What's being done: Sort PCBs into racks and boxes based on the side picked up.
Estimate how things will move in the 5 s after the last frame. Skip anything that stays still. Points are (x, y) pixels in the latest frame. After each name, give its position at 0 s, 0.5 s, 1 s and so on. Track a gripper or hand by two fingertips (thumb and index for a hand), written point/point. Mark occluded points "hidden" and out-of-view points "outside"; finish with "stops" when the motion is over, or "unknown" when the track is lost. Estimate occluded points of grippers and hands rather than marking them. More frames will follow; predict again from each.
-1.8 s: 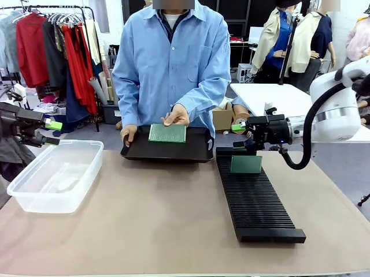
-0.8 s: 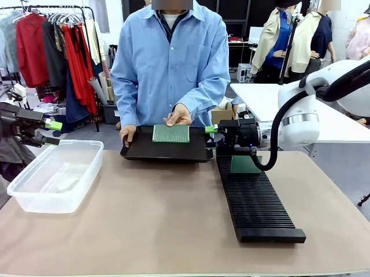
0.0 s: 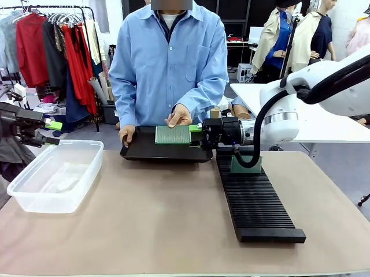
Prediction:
green circuit board: (173, 134) (173, 134) (173, 134) (172, 132) (172, 131) (173, 132) (173, 132) (173, 132) (175, 131) (177, 129) (178, 127)
hand on the right: (171, 127)/(166, 122) (171, 127)/(166, 122) (171, 126)/(165, 121) (170, 124)/(165, 119) (169, 123)/(164, 117) (170, 123)/(165, 118) (170, 124)/(165, 119) (170, 125)/(165, 119) (179, 128)/(175, 127) (189, 133)/(187, 135) (200, 137)/(199, 144)
robot's right gripper: (190, 144)/(190, 129) (184, 141)/(184, 127) (181, 141)/(181, 127) (178, 135)/(178, 126) (177, 133)/(177, 129) (177, 132)/(177, 131) (177, 133)/(177, 132) (177, 133)/(177, 132) (177, 133)/(177, 132) (177, 133)/(177, 132) (182, 129)/(182, 128)

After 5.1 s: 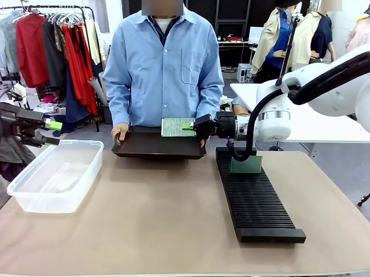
green circuit board: (179, 127) (196, 120) (213, 114) (243, 118) (265, 128) (269, 154) (267, 164) (266, 174) (264, 182) (263, 185) (261, 188)
black tray: (160, 143) (163, 141) (165, 140) stops
hand on the left: (121, 140)/(118, 144) (124, 138)/(121, 142) (127, 137)/(123, 140) (131, 134)/(127, 137) stops
hand on the right: (202, 138)/(202, 146) (207, 138)/(205, 145) (212, 137)/(208, 145) (215, 137)/(210, 144) (215, 136)/(210, 144) (213, 137)/(209, 144) stops
robot's right gripper: (183, 127)/(183, 127) (188, 123)/(188, 123) (214, 114)/(214, 113) (248, 118)/(248, 118) (270, 130)/(270, 130) (274, 155)/(274, 155) (276, 167)/(276, 167) (272, 176)/(272, 176) (268, 183)/(268, 183) (265, 187)/(265, 187) (264, 188)/(265, 189)

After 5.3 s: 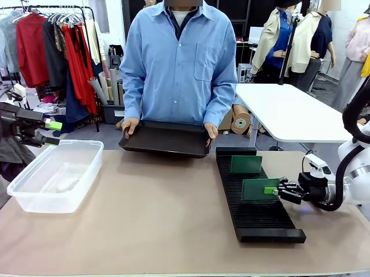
robot's right gripper: (264, 189)/(264, 189) (264, 189)/(264, 189) (265, 189)/(265, 189) (264, 189)/(265, 189) (264, 190)/(264, 190) (262, 191)/(262, 191) (261, 192)/(261, 192) (261, 192)/(261, 192) (259, 185)/(262, 190) (260, 180)/(267, 191) (261, 178)/(269, 190)

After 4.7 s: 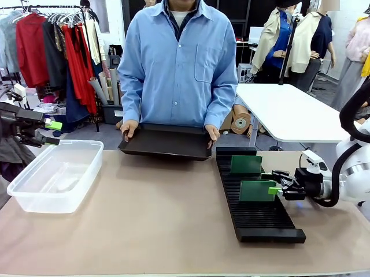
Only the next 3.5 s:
robot's right gripper: (261, 177)/(269, 189) (261, 178)/(269, 190) (261, 178)/(269, 190) (261, 178)/(269, 190) (259, 165)/(267, 175) (255, 146)/(261, 145) (261, 150)/(264, 133) (268, 153)/(271, 132)

